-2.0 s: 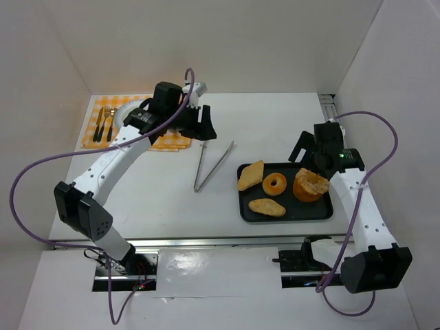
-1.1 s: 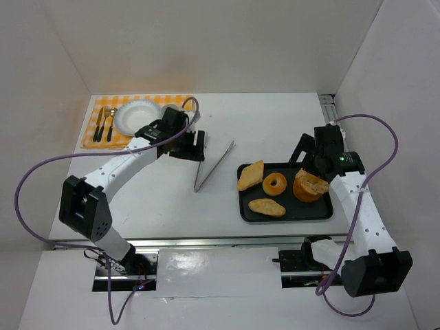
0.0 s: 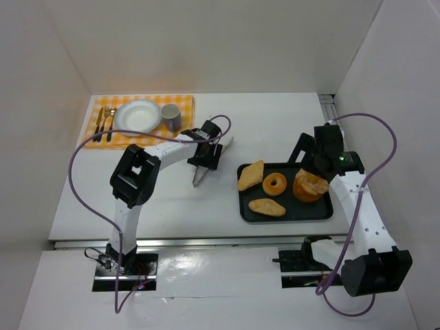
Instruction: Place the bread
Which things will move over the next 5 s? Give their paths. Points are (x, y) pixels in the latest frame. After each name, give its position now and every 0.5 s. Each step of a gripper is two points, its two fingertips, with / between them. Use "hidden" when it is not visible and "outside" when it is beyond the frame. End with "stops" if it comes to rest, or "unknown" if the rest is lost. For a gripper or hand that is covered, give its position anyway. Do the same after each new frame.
metal tongs: (210, 162) (210, 149) (226, 150) (241, 176) (250, 194) (255, 193) (259, 185) (223, 141) (125, 99) (134, 118) (135, 118)
bagel: (274, 184) (274, 184) (274, 184) (274, 184) (274, 184) (276, 183) (282, 177) (248, 125) (132, 78) (138, 108) (140, 109)
robot's left gripper: (197, 165)/(212, 169) (208, 159)/(208, 159) (218, 157)/(222, 159) (234, 187)/(242, 192) (239, 194)/(249, 198) (242, 193)/(254, 198) (253, 189)/(258, 191) (218, 144)/(223, 144) (125, 104)/(130, 101) (133, 124)/(137, 122) (128, 130)/(139, 123)
robot's right gripper: (292, 161)/(315, 171) (292, 161)/(315, 171) (292, 161)/(315, 171) (295, 154)/(318, 165) (296, 153)/(320, 164) (297, 153)/(321, 164) (297, 155)/(321, 166) (305, 147)/(331, 158) (304, 150)/(330, 160) (303, 153)/(328, 163) (303, 153)/(328, 164)

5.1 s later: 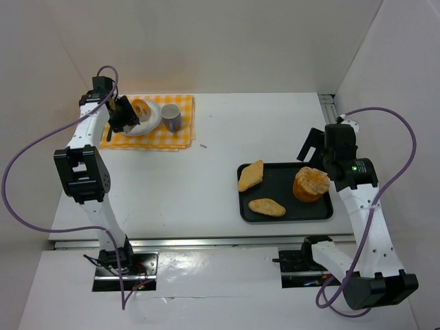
metal tongs: (135, 118) (158, 101) (207, 151) (241, 188) (238, 189) (238, 191) (236, 186) (208, 148) (144, 109) (127, 118) (129, 126)
diamond-shaped bread slice: (251, 175) (251, 175) (251, 175) (251, 175) (251, 175) (251, 175) (250, 169) (225, 137) (154, 94) (132, 106) (131, 120)
robot's left gripper: (127, 130)/(138, 123) (152, 109)/(165, 107) (215, 170)/(226, 175) (231, 187)/(243, 194) (223, 186)/(236, 194) (227, 193)/(239, 201) (234, 192)/(240, 196) (205, 144)/(210, 145) (135, 109)/(140, 108) (123, 124)/(128, 122) (127, 135)/(132, 132)
robot's right gripper: (303, 153)/(328, 164) (303, 153)/(328, 164) (306, 138)/(331, 149) (307, 138)/(333, 149) (307, 139)/(334, 149) (307, 139)/(333, 150) (307, 140)/(333, 151) (307, 140)/(333, 151) (307, 140)/(333, 151) (304, 140)/(330, 150) (303, 139)/(329, 149)

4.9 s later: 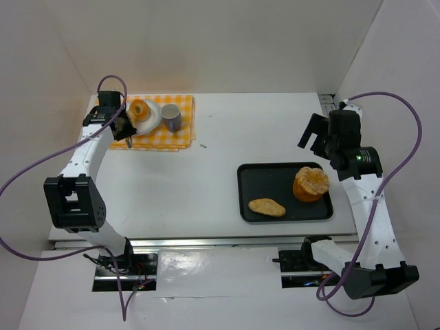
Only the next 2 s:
metal tongs: (129, 130) (130, 109) (197, 134) (208, 167) (207, 169)
robot's left gripper: (127, 135)/(132, 133) (125, 116)/(136, 112) (193, 141)/(201, 142) (196, 166)/(214, 169) (192, 135)/(214, 138)

